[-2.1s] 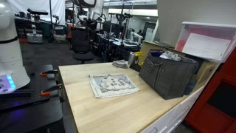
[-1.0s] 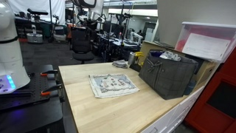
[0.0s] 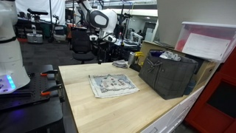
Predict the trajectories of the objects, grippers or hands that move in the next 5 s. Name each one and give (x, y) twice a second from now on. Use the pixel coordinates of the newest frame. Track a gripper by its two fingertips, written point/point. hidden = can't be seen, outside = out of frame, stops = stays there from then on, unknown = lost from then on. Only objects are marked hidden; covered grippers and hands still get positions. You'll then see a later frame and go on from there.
gripper: (100, 64)/(98, 59) (101, 73)/(101, 67) (102, 75)/(102, 68) (105, 76)/(106, 70) (109, 85)/(110, 78) (107, 88)/(110, 80) (102, 91)/(107, 83) (99, 94)/(105, 86) stops

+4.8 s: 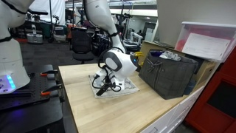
gripper: (98, 95)/(104, 87) (98, 95)/(104, 87) (98, 95)/(103, 89) (100, 94)/(103, 90) (100, 95)/(106, 87) (101, 94)/(108, 86) (107, 89)/(113, 80) (108, 85)/(113, 76) (101, 90)/(108, 82) (94, 91)/(102, 83) (95, 93)/(104, 85)

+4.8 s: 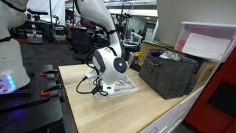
gripper: (94, 93)/(103, 85) (96, 93)/(104, 85) (97, 93)/(105, 85) (102, 92)/(109, 84) (108, 90)/(115, 81) (107, 90)/(113, 82) (104, 92)/(110, 83) (104, 91)/(110, 83) (100, 92)/(106, 85) stops

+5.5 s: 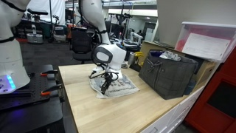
gripper: (103, 94)/(106, 90) (105, 93)/(106, 91) (103, 95)/(107, 89) (101, 97)/(107, 90) (102, 94)/(110, 88) (105, 91)/(113, 85) (99, 93)/(107, 88) (100, 94)/(104, 91) (100, 94)/(105, 91) (103, 92)/(104, 91) (105, 88)/(105, 88)

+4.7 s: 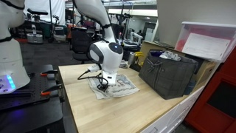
white patterned towel: (112, 86) (112, 86) (112, 86) (111, 85) (110, 84) (110, 83) stops
gripper: (104, 91)/(104, 91) (105, 85)/(105, 85) (104, 75)/(105, 75) (102, 70)/(102, 70) (100, 67)/(100, 67) (97, 62)/(97, 62) (93, 58)/(93, 57) (89, 55)/(89, 55) (88, 56)/(86, 54) (97, 61)/(94, 56) (103, 64)/(101, 60)

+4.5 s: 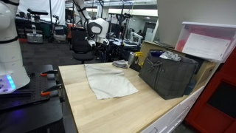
white patterned towel: (108, 82) (108, 82) (108, 82) (108, 82) (108, 82) (108, 82) (110, 83) (112, 87) (114, 90) stops
gripper: (97, 60)/(93, 56) (103, 64)/(101, 59) (108, 72)/(108, 68) (113, 81)/(114, 79) (115, 87)/(116, 86) (117, 92)/(117, 92) (119, 96)/(120, 96) (124, 104)/(124, 103) (125, 106)/(125, 106) (126, 97)/(126, 97) (121, 99)/(121, 99)

